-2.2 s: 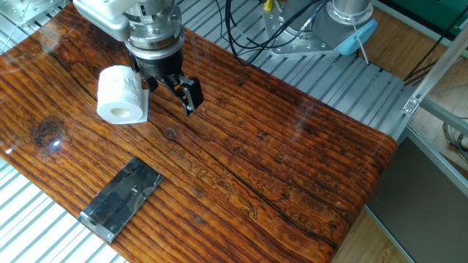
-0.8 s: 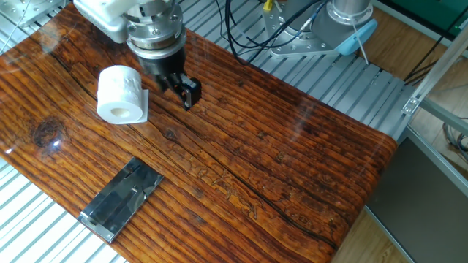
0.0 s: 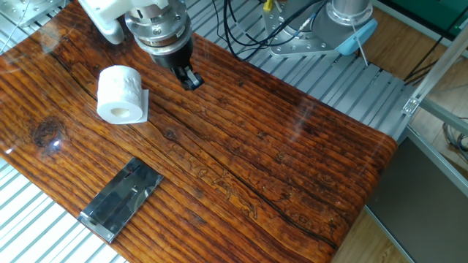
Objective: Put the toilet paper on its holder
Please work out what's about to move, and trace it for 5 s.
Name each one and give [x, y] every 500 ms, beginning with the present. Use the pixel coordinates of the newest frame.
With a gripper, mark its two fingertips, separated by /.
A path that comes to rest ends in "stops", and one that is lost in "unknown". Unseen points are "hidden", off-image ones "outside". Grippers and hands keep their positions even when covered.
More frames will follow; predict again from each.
gripper: [187, 82]/[187, 81] [179, 83]/[179, 83] [166, 89]/[164, 87] [161, 86]/[155, 83] [163, 82]/[157, 80] [163, 83]/[157, 81] [165, 84]/[160, 82] [166, 84]/[161, 82] [169, 85]/[164, 83] stops

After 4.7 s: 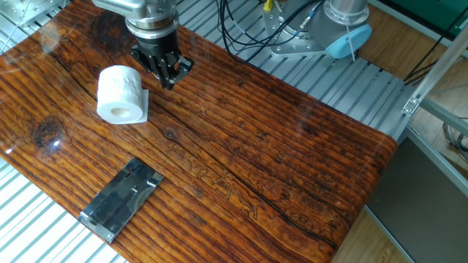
gripper: [172, 85]/[163, 82] [170, 88]/[162, 86] [163, 83]/[158, 82] [170, 83]/[154, 78] [163, 75]/[143, 73] [145, 66]/[121, 66] [138, 63]/[108, 65] [138, 65]/[110, 68] [118, 71]/[117, 71] [108, 69]/[107, 69] [119, 61]/[94, 60]

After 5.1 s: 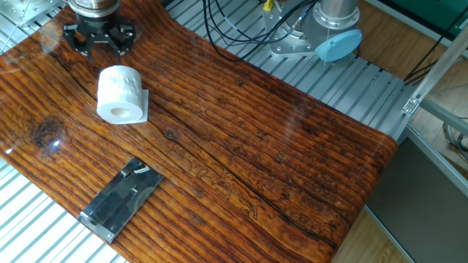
white toilet paper roll: [120, 94] [120, 94] [120, 94] [120, 94] [120, 94] [120, 94] [120, 95] [120, 98] [117, 99] [112, 99] [108, 99]
gripper: [118, 60]/[93, 60] [131, 65]/[105, 68] [134, 66]/[103, 70] [133, 68]/[102, 74] [131, 72]/[101, 77] [130, 74]/[100, 79] [128, 74]/[100, 79] [119, 82]/[119, 82] [115, 82]/[114, 82] [108, 82]/[108, 82] [104, 82]/[104, 82]

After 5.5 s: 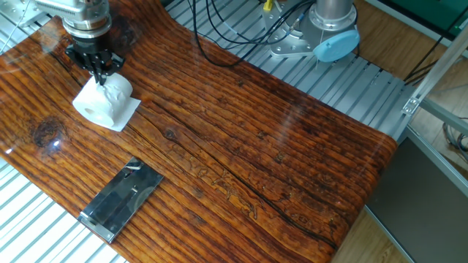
gripper: [102, 82]/[102, 82] [103, 88]/[102, 88] [106, 90]/[98, 88] [107, 83]/[89, 79] [107, 81]/[83, 77] [106, 76]/[82, 72] [105, 71]/[81, 66] [106, 69]/[78, 64] [112, 71]/[78, 66] [115, 81]/[81, 78] [114, 84]/[78, 81]

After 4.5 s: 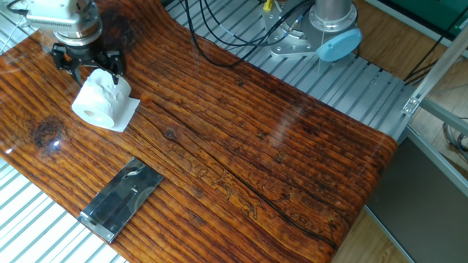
white toilet paper roll: [102, 99] [102, 99] [102, 99] [101, 102] [100, 103] [115, 106] [116, 108] [119, 107] [128, 107] stops
gripper: [115, 82]/[81, 79] [114, 84]/[78, 81] [114, 88]/[79, 84] [113, 91]/[82, 87] [111, 94]/[89, 91] [103, 96]/[95, 94] [97, 98]/[97, 98] [107, 96]/[87, 88] [122, 87]/[92, 80] [126, 86]/[96, 79] [135, 92]/[101, 86]

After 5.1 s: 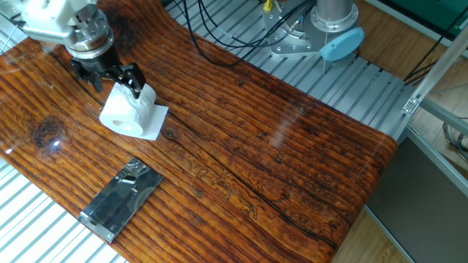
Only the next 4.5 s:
white toilet paper roll: [129, 107] [129, 109] [127, 110] [131, 110] [134, 110] [132, 110] [129, 106] [132, 107] [137, 111] [144, 118]
gripper: [136, 94]/[102, 88] [141, 100]/[107, 96] [140, 106]/[114, 103] [128, 107]/[121, 105] [119, 106]/[119, 106] [115, 104]/[115, 104] [113, 96]/[113, 96] [117, 96]/[116, 96] [122, 101]/[122, 101] [128, 106]/[128, 106]

